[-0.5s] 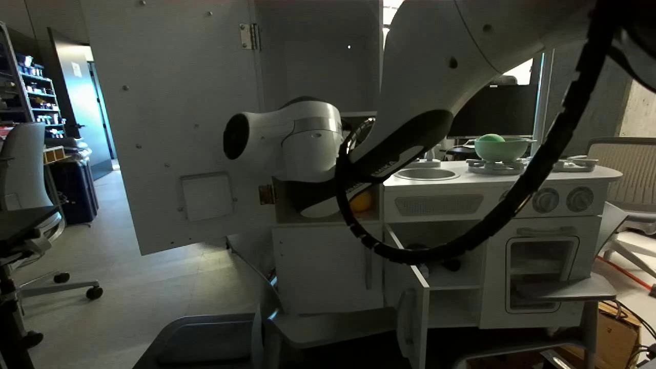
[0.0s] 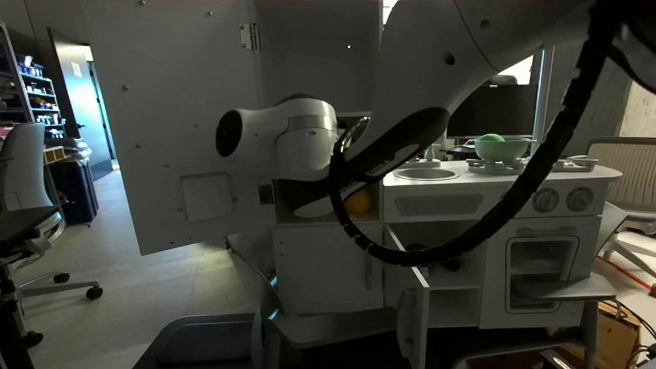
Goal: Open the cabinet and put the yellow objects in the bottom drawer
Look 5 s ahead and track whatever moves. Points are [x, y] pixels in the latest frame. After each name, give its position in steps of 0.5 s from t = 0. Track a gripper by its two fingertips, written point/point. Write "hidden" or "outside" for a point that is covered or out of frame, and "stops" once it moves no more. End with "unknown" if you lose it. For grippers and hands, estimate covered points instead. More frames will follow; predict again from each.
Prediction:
gripper: [338, 161]/[330, 194] [314, 160]/[307, 194] [312, 147]/[311, 181] [303, 144]/[308, 173] [298, 165]/[296, 197] [316, 146]/[293, 176] [394, 133]/[366, 152] [484, 56]/[435, 45] outside outside outside

